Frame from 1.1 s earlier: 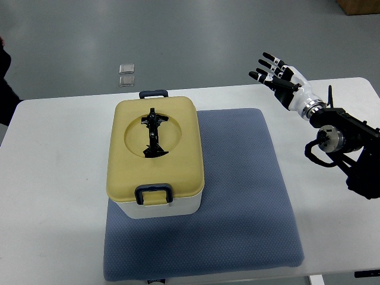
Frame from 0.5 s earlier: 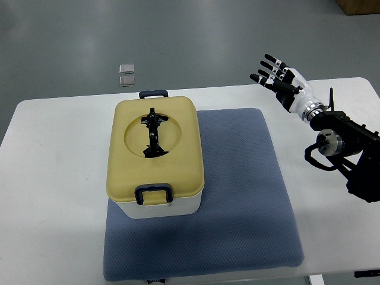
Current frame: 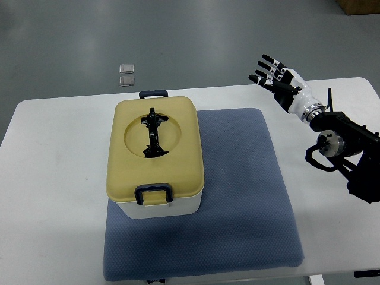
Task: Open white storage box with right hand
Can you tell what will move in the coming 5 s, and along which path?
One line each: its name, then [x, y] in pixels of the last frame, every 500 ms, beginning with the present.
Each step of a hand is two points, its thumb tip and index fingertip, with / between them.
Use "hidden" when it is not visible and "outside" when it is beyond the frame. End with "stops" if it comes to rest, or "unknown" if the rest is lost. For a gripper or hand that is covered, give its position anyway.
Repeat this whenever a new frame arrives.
yellow box lid with black handle: [156, 148] [156, 148] [156, 148] [156, 148] [156, 148] [156, 148] [156, 148] [156, 148] [156, 148] [153, 147] [165, 128]
white and black five-fingered robot hand: [250, 77]/[256, 71] [252, 74]/[258, 68] [243, 71]/[249, 62] [215, 78]/[194, 61] [183, 88]/[128, 63] [164, 110]/[99, 100] [161, 129]/[103, 129] [163, 131]/[123, 135] [162, 131]/[136, 137] [158, 127]/[144, 133] [176, 104]/[163, 106]

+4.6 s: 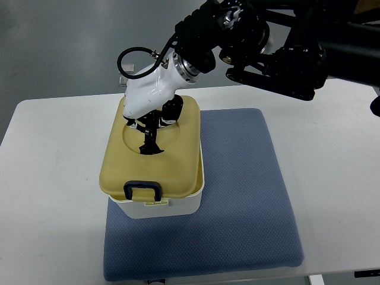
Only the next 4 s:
yellow box lid with black handle: [152, 147] [169, 123] [185, 99] [217, 91] [251, 106] [252, 121] [252, 137] stops
white and black five-fingered robot hand: [158, 126]/[144, 131] [180, 99]/[168, 100] [203, 72]/[192, 69] [236, 64]/[226, 59] [266, 84]/[257, 80] [267, 105]/[258, 102] [268, 126]/[259, 123] [267, 128]/[241, 113] [270, 91]/[239, 60]

